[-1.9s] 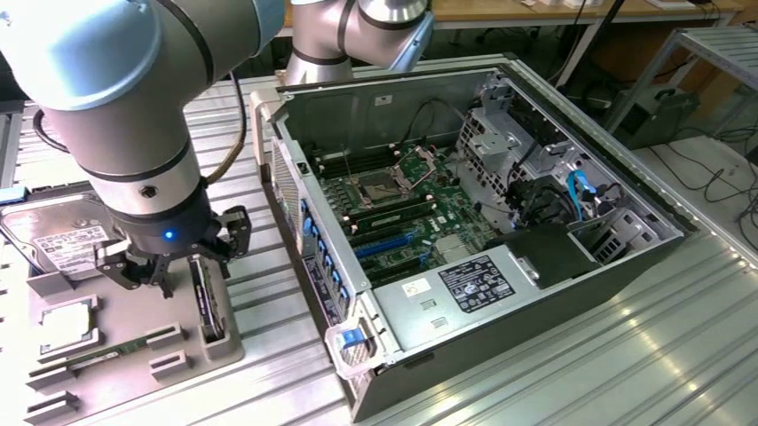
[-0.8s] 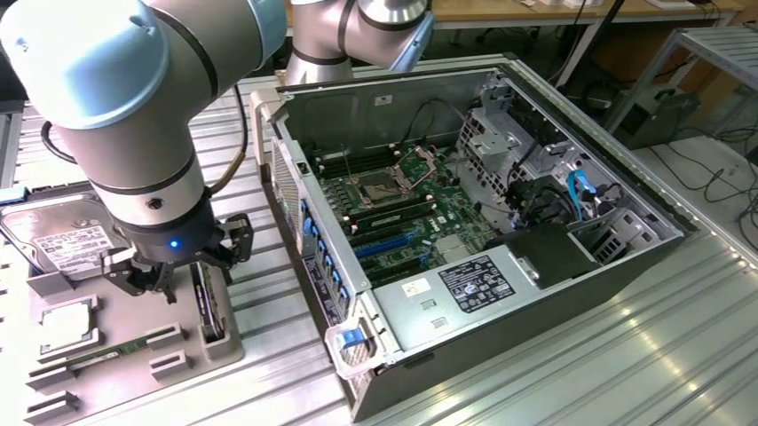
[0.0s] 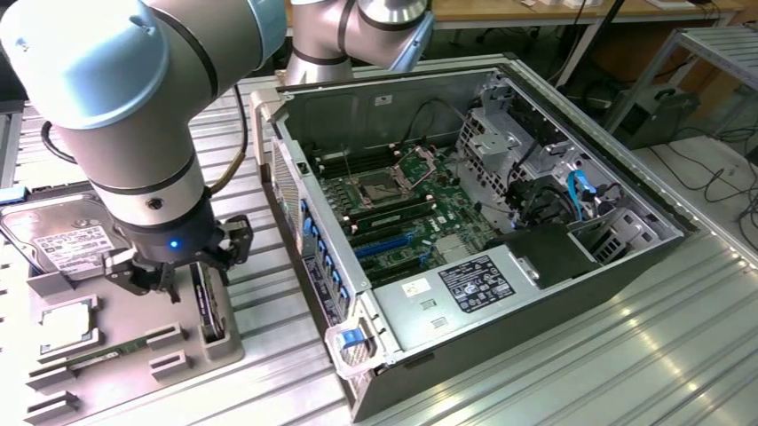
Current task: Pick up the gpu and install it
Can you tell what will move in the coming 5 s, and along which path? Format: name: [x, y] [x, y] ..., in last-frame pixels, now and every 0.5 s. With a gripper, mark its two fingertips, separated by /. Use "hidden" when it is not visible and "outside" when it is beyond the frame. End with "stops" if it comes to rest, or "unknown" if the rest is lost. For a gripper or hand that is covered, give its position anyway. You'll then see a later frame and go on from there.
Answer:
gripper: [225, 280]/[176, 296] [220, 284]/[183, 296] [222, 284]/[185, 296] [218, 287]/[191, 296] [215, 289]/[196, 295] [214, 289]/[198, 295] [214, 289]/[199, 295] [214, 289]/[198, 295] [214, 289]/[198, 294] [213, 286]/[197, 291] [211, 281]/[195, 287]

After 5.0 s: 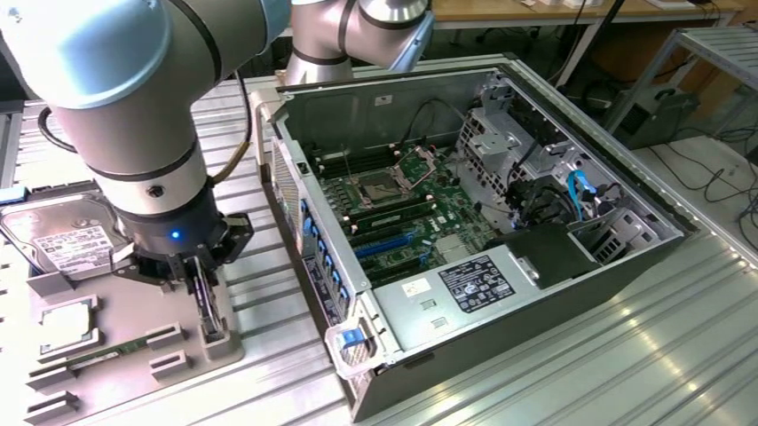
graphics card: [205, 296] [199, 281] [192, 266] [186, 251] [185, 250] [184, 246] [182, 240] [179, 229] [176, 221] [172, 209] [169, 198]
gripper: [211, 281]/[195, 287] [206, 265]/[189, 270] [198, 243]/[179, 248] [197, 239]/[178, 245] [197, 240]/[178, 246] [196, 237]/[177, 242] [194, 231]/[174, 237] [191, 221]/[170, 227] [188, 212]/[167, 218] [185, 205]/[164, 210] [182, 194]/[159, 199]

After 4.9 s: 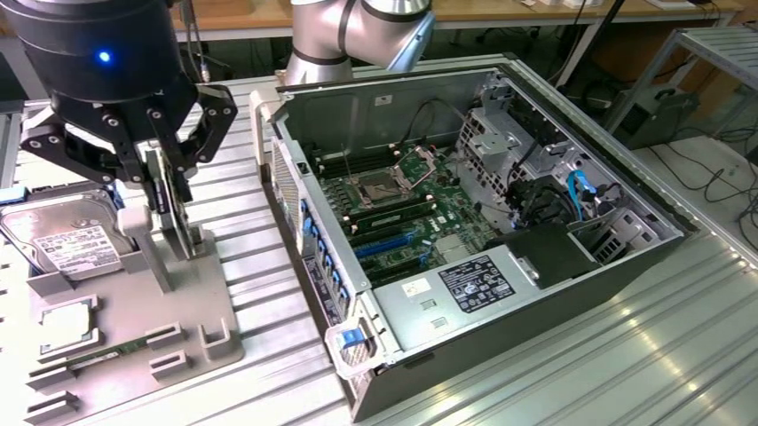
graphics card: [169, 200] [166, 191] [163, 183] [160, 174] [157, 165] [153, 156] [152, 154] [155, 152] [160, 151] [166, 149] [172, 148]
gripper: [182, 196]/[160, 202] [179, 187]/[156, 192] [177, 179]/[153, 184] [174, 172]/[150, 177] [171, 162]/[146, 167] [168, 153]/[142, 158] [168, 152]/[142, 157] [170, 152]/[144, 157] [175, 151]/[149, 156] [182, 150]/[157, 155] [187, 149]/[162, 154]

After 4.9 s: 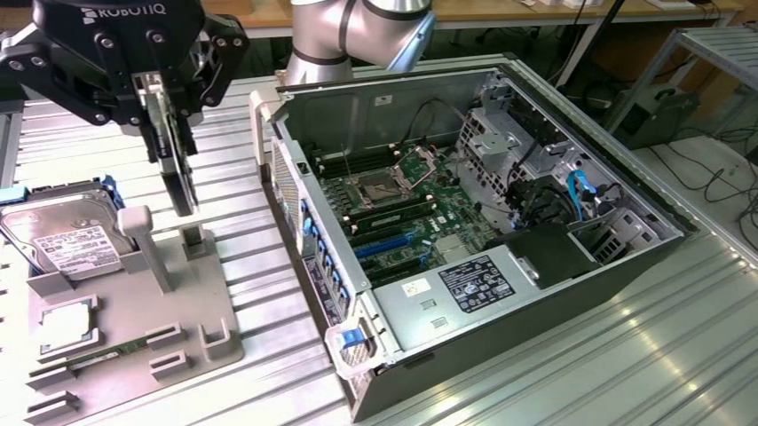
graphics card: [171, 148] [176, 147] [183, 146] [192, 144] [200, 143] [207, 142] [214, 141] [221, 140] [228, 138] [234, 138] [242, 137]
gripper: [186, 149]/[161, 154] [190, 148]/[165, 154] [197, 147]/[173, 152] [204, 146]/[180, 151] [210, 145]/[187, 150] [217, 144]/[194, 149] [224, 143]/[201, 148] [230, 142]/[207, 147] [236, 141]/[213, 146] [242, 140]/[219, 145] [249, 139]/[227, 144]

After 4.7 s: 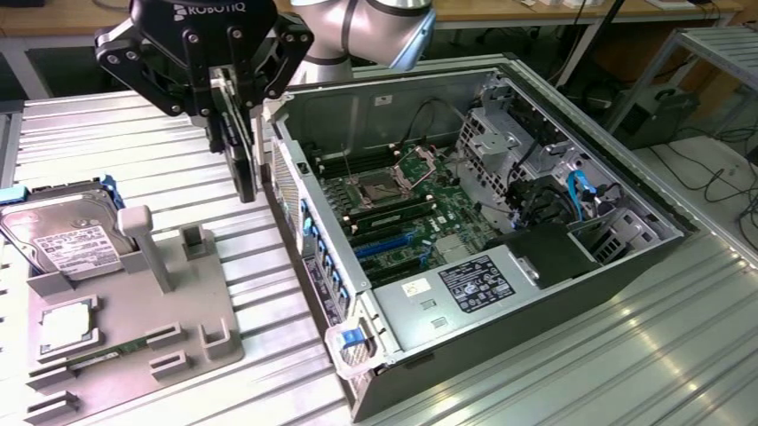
graphics card: [237, 137] [246, 136] [255, 136] [264, 135] [272, 134] [279, 133] [287, 132] [294, 132] [302, 131] [309, 130] [316, 130]
gripper: [244, 140]/[222, 144] [252, 139]/[230, 143] [260, 137]/[238, 142] [269, 136]/[247, 140] [275, 135]/[254, 139] [282, 134]/[261, 138] [289, 133]/[268, 137] [295, 132]/[275, 136] [303, 130]/[283, 135] [309, 129]/[289, 133] [315, 128]/[296, 132]

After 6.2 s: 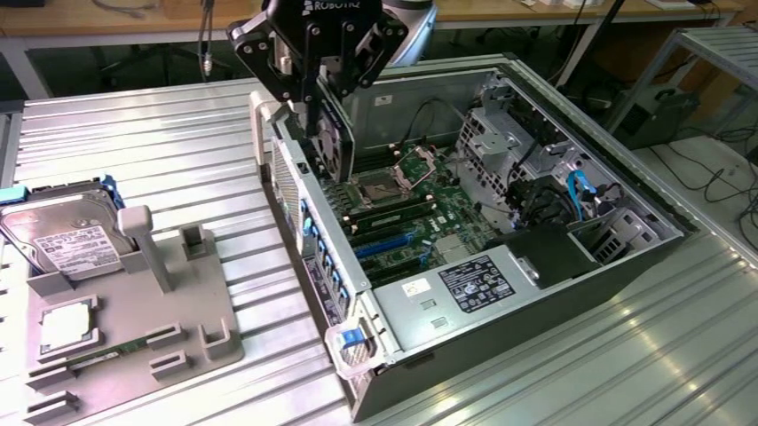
graphics card: [332, 128] [341, 127] [350, 125] [356, 125] [364, 123] [372, 122] [379, 121] [386, 120] [393, 119] [399, 118] [405, 117]
gripper: [331, 126]/[312, 130] [338, 125]/[319, 129] [345, 124]/[327, 127] [351, 123]/[333, 126] [358, 121]/[341, 125] [365, 120]/[347, 124] [371, 119]/[354, 123] [379, 118]/[362, 122] [386, 117]/[369, 121] [391, 116]/[375, 120] [397, 115]/[381, 119]

